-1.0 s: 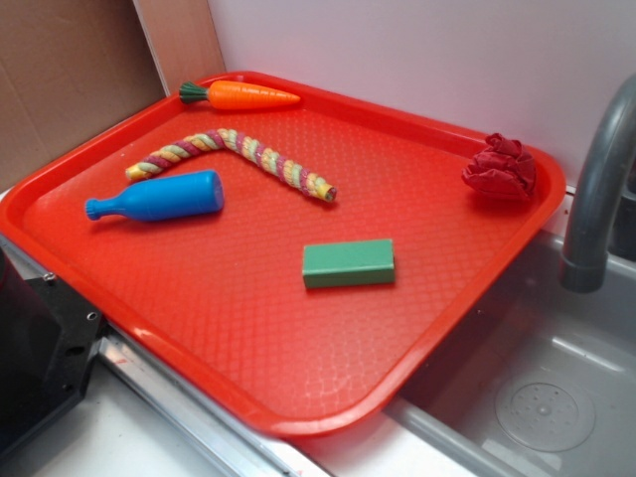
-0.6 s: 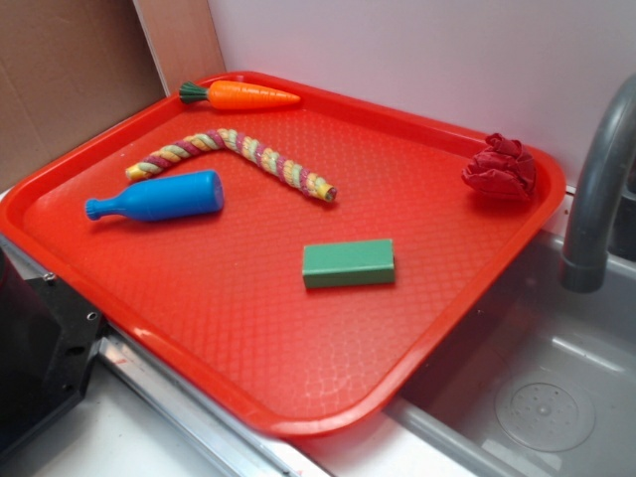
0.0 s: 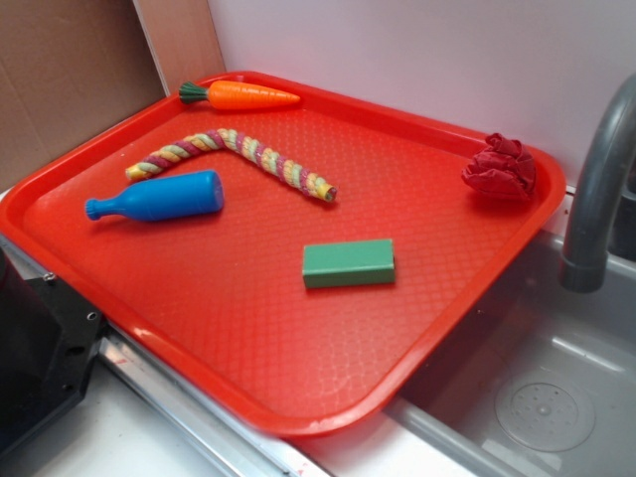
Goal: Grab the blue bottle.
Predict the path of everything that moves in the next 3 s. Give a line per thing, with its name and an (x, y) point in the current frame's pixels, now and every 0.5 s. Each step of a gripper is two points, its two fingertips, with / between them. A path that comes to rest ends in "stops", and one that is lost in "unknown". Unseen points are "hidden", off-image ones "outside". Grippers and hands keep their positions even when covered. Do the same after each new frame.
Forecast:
blue plastic bottle: (162, 198) (162, 198) (162, 198) (162, 198) (134, 152) (100, 95) (79, 61)
black robot gripper: outside (105, 89)/(142, 52) (147, 149)/(159, 103) (169, 212)/(176, 165) (164, 177)/(144, 132) (154, 117)/(100, 76) (147, 81)/(74, 42)

